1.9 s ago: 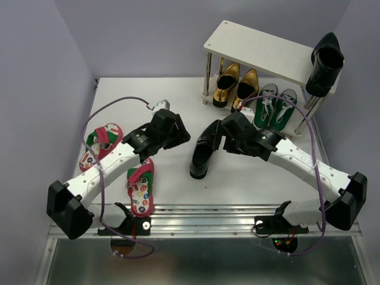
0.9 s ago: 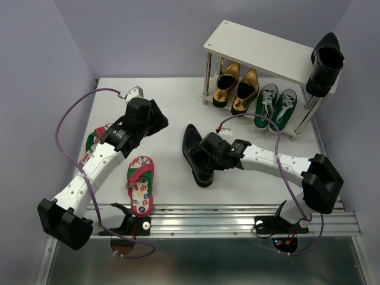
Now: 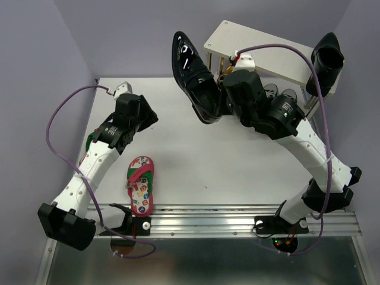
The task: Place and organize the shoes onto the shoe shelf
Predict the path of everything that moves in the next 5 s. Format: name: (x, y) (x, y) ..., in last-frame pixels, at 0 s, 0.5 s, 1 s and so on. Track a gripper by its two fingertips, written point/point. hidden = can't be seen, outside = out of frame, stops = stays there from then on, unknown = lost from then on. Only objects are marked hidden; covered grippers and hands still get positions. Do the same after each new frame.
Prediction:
black glossy loafer: (197, 78) (252, 43) (287, 35) (309, 45) (304, 49) (300, 53) (297, 59) stops
robot's left gripper: (143, 120)/(155, 114) (140, 120)/(152, 114) (141, 120)/(153, 114) (141, 122)/(153, 115) (141, 121)/(152, 115) (141, 122)/(152, 116) (141, 122)/(153, 116) (141, 122)/(153, 117) (123, 117)/(135, 110) (105, 135)/(122, 125) (97, 142)/(112, 130)
robot's right gripper: (220, 96)/(220, 96) (264, 65)/(264, 65) (297, 60)/(297, 60) (310, 71)/(310, 71) (308, 73)/(308, 73) (307, 64)/(313, 71) (301, 47)/(316, 61) (285, 54)/(309, 63) (236, 82)/(254, 77) (194, 141)/(210, 133) (197, 141)/(213, 133)

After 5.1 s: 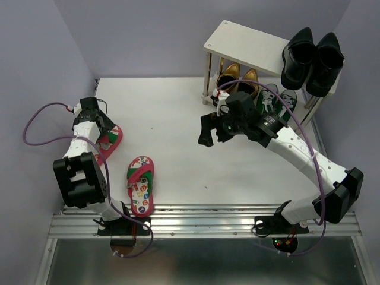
pink patterned flip-flop: (104, 148) (115, 145) (149, 136) (187, 155) (192, 160) (192, 160) (192, 160) (200, 132) (206, 86) (239, 54) (251, 49)
robot's left gripper: (95, 142)/(109, 131) (115, 136)/(115, 136) (152, 126)/(152, 126) (188, 143)/(193, 140) (172, 121)/(186, 112) (133, 110)/(146, 99) (133, 114)/(146, 104) stops
robot's right gripper: (198, 142)/(214, 135) (198, 140)/(215, 134) (200, 139)/(217, 133) (204, 134)/(223, 130) (207, 144)/(226, 142) (194, 156)/(213, 155) (201, 156)/(203, 156) (201, 130)/(203, 129) (210, 79)/(212, 79) (253, 51)/(255, 51) (267, 46)/(269, 46)

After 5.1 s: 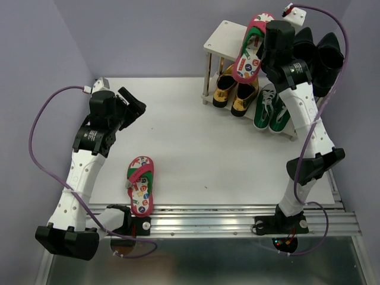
pink patterned flip-flop: (254, 48) (259, 48) (261, 48) (263, 45) (264, 46) (264, 52) stops
pink patterned flip-flop: (140, 186) (140, 186) (140, 186) (140, 186) (140, 186) (140, 186) (140, 186) (140, 186) (140, 186) (145, 176) (154, 161)
robot's left gripper: (131, 115)/(144, 105) (131, 115)/(144, 105) (132, 115)/(145, 105) (132, 115)/(145, 105) (132, 115)/(146, 105) (132, 117)/(146, 106) (130, 147)/(143, 137) (143, 170)/(158, 161) (138, 173)/(153, 164) (146, 167)/(146, 167) (158, 136)/(160, 136)
robot's right gripper: (269, 44)/(271, 45) (277, 45)/(279, 46) (277, 44)/(279, 45) (280, 40)/(282, 41) (280, 42)/(282, 42) (270, 35)/(285, 41) (257, 44)/(277, 48) (245, 68)/(263, 70) stops

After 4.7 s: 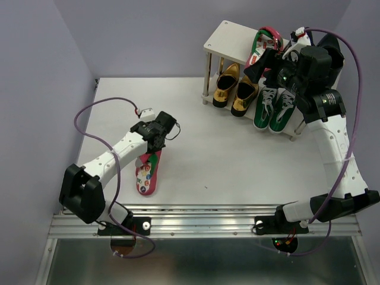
pink patterned flip-flop: (149, 167) (158, 155) (159, 154) (160, 154) (174, 148) (174, 148) (174, 148) (173, 148) (176, 129) (205, 76) (222, 45)
robot's left gripper: (151, 148)/(151, 148) (153, 136)/(172, 134) (156, 146)/(170, 144) (168, 150)/(170, 149) (177, 139)/(186, 138) (161, 124)/(175, 120) (127, 119)/(139, 111) (125, 120)/(138, 114) (124, 123)/(137, 116) stops
robot's right gripper: (245, 70)/(262, 72) (247, 72)/(265, 75) (250, 71)/(268, 74) (250, 72)/(269, 75) (227, 84)/(245, 83) (196, 123)/(214, 118) (178, 146)/(195, 141) (179, 143)/(182, 142) (182, 121)/(182, 121) (207, 49)/(207, 49) (231, 39)/(231, 39)

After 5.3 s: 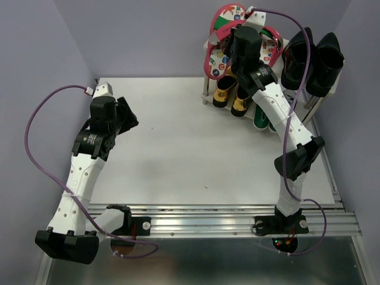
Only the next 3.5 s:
pink patterned flip-flop: (224, 42) (231, 37) (235, 33) (240, 39) (239, 43) stops
robot's left gripper: (122, 122)/(135, 116) (123, 122)/(136, 117) (124, 122)/(137, 117) (126, 122)/(139, 117) (126, 121)/(140, 116) (128, 120)/(141, 116) (129, 117)/(141, 112) (131, 112)/(144, 108)
robot's right gripper: (234, 38)/(234, 38) (240, 31)/(240, 31) (247, 29)/(247, 29) (247, 27)/(255, 29) (244, 15)/(261, 21) (237, 41)/(260, 42) (241, 114)/(262, 113) (254, 125)/(276, 128)

